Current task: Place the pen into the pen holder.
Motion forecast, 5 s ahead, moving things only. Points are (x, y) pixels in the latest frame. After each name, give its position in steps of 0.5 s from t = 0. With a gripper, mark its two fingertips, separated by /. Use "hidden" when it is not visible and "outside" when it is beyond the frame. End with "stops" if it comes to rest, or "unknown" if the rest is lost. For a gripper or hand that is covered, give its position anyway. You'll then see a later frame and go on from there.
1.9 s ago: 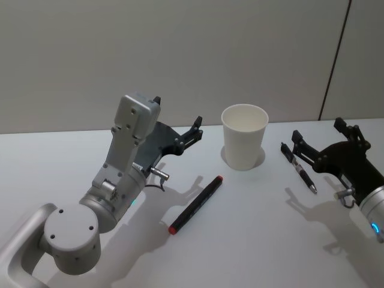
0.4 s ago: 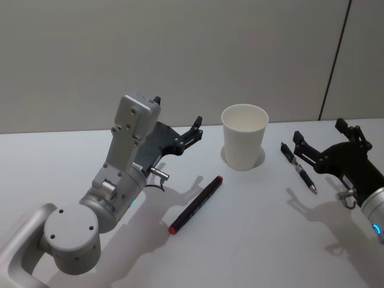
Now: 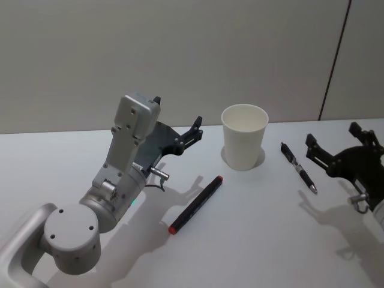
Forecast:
robot's right gripper: (308, 137)/(351, 124) (327, 137)/(372, 126) (325, 135)/(369, 127) (310, 140)/(351, 133) (297, 149)/(336, 144) (293, 156)/(332, 152) (287, 163)/(325, 157) (284, 168)/(320, 162) (283, 169)/(317, 164) (285, 169)/(313, 165) (287, 168)/(312, 165)

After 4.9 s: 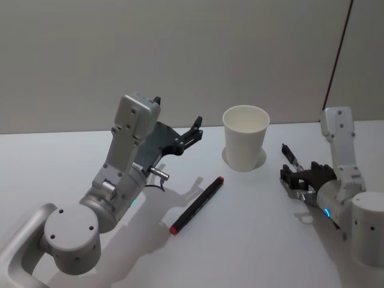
black ballpoint pen: (299, 167) (299, 167) (299, 167) (299, 167) (299, 167) (298, 167) (298, 167) (298, 166) (295, 148) (295, 118) (296, 87)
robot's right gripper: (286, 169)/(312, 165) (288, 168)/(310, 165) (290, 167)/(308, 165) (292, 167)/(307, 165) (294, 167)/(305, 166) (296, 167)/(304, 166) (297, 167)/(303, 166) (297, 166)/(302, 165) (294, 150)/(300, 149) (294, 123)/(299, 122) (296, 93)/(302, 91)

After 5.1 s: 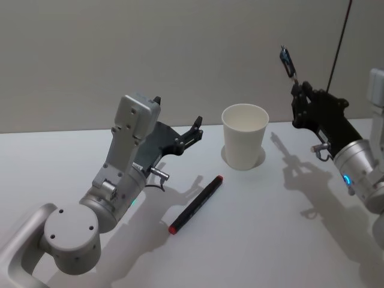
black ballpoint pen: (296, 80) (288, 70) (271, 70) (255, 71) (238, 72) (231, 80) (230, 100) (233, 113) (237, 124) stops
robot's right gripper: (296, 87)/(302, 86) (288, 76)/(294, 74) (271, 76)/(277, 73) (253, 74)/(258, 71) (240, 77)/(245, 74) (232, 84)/(237, 81) (229, 89)/(234, 86) (221, 94)/(239, 83) (215, 99)/(247, 80) (234, 97)/(268, 79) (246, 101)/(281, 85)

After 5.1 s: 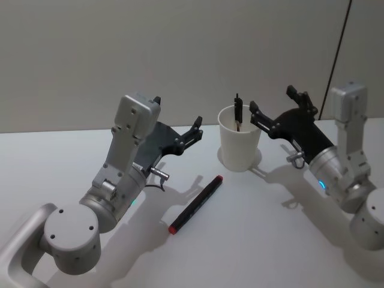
robot's left gripper: (159, 101)/(198, 121) (159, 101)/(198, 121) (159, 101)/(198, 121) (159, 101)/(198, 121) (162, 103)/(200, 124) (170, 121)/(206, 143) (171, 150)/(206, 173) (175, 177)/(208, 202) (177, 195)/(209, 220) (174, 202)/(207, 224) (172, 201)/(205, 221)
robot's right gripper: (251, 103)/(287, 87) (274, 114)/(312, 100) (290, 127)/(330, 114) (295, 133)/(336, 120) stops

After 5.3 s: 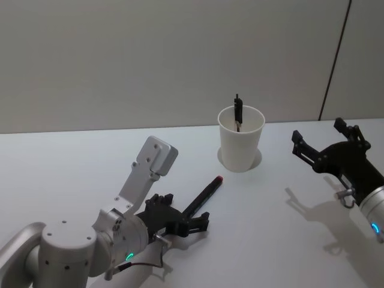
robot's left gripper: (171, 200)/(205, 219) (174, 200)/(207, 219) (175, 198)/(208, 218) (176, 198)/(209, 218) (179, 199)/(212, 218) stops

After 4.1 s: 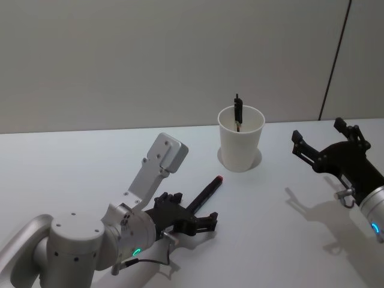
black marker with red ends: (196, 205) (196, 205) (196, 205) (196, 205) (196, 205) (196, 205) (198, 199) (201, 188) (208, 163) (216, 147) (225, 142)
robot's left gripper: (180, 199)/(213, 219) (180, 200)/(213, 219) (180, 200)/(213, 219) (180, 200)/(212, 218) (187, 203)/(205, 214) (192, 207)/(198, 211) (192, 206)/(198, 210) (195, 190)/(201, 193) (201, 169)/(207, 171) (211, 146)/(217, 149) (220, 139)/(226, 142)

